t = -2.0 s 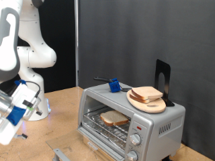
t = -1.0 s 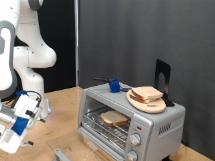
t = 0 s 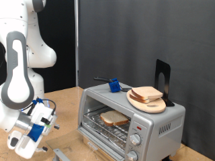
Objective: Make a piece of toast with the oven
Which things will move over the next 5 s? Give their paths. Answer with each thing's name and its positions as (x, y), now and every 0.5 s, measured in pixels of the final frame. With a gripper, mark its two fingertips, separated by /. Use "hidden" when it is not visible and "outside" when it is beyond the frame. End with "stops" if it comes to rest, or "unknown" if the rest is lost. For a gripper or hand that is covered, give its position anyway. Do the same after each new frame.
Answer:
glass toaster oven door with grey handle: (82, 151) (84, 144) (87, 138) (90, 131) (95, 125) (99, 123) (103, 122) stops
gripper: (47, 148)/(57, 129) (55, 140)/(62, 121) (57, 122)/(63, 103) (63, 108)/(68, 89) (71, 99)/(75, 80) (76, 94)/(80, 75) (72, 92)/(76, 73) (66, 90)/(70, 70) (63, 95)/(66, 73) (66, 108)/(70, 85) (72, 116)/(76, 94)

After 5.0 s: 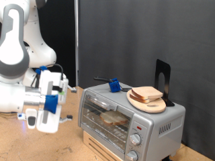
gripper: (72, 116)/(76, 94) (81, 131)/(86, 109) (87, 131)/(91, 108) (100, 150)/(106, 126) outside/(116, 145) outside/(117, 145) outside/(124, 150) outside/(126, 152) outside/(131, 151) outside/(134, 150) outside/(134, 151)

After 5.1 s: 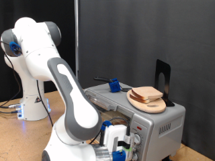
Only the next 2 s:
gripper: outside/(134, 150) (132, 159)/(133, 152) (133, 159)/(133, 152) (132, 158)/(131, 152) (131, 159)/(129, 152)

